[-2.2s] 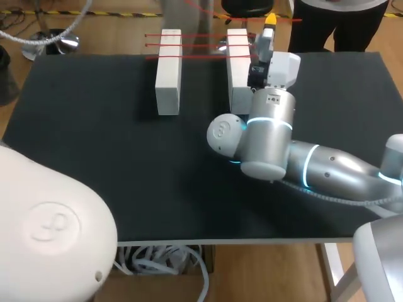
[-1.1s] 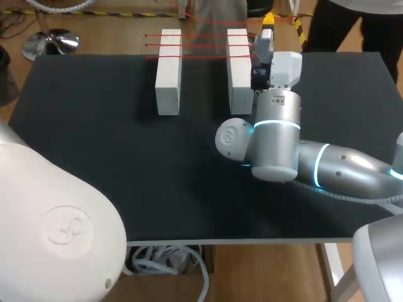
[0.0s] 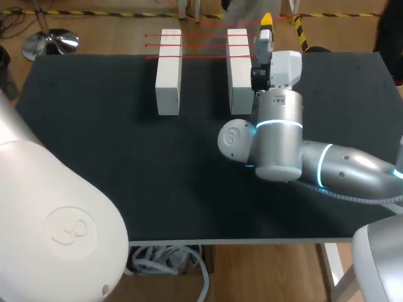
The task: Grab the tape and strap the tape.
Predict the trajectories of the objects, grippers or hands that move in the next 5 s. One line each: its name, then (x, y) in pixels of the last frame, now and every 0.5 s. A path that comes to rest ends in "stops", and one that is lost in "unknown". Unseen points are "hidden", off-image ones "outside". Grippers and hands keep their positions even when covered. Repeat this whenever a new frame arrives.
red zip tie: (231, 24) (230, 25) (229, 28) (227, 30) (224, 29) (221, 22) (220, 15) (214, 13) (209, 12) (207, 7) (205, 3)
robot's right gripper: (268, 20) (268, 20) (262, 21) (261, 23) (257, 24) (262, 1) outside outside outside outside outside

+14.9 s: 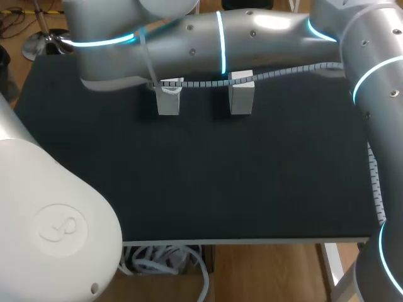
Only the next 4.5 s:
red zip tie: hidden hidden hidden hidden hidden hidden hidden (160, 11) (130, 32) (113, 45)
robot's left gripper: outside outside outside outside outside outside outside outside outside (97, 19)

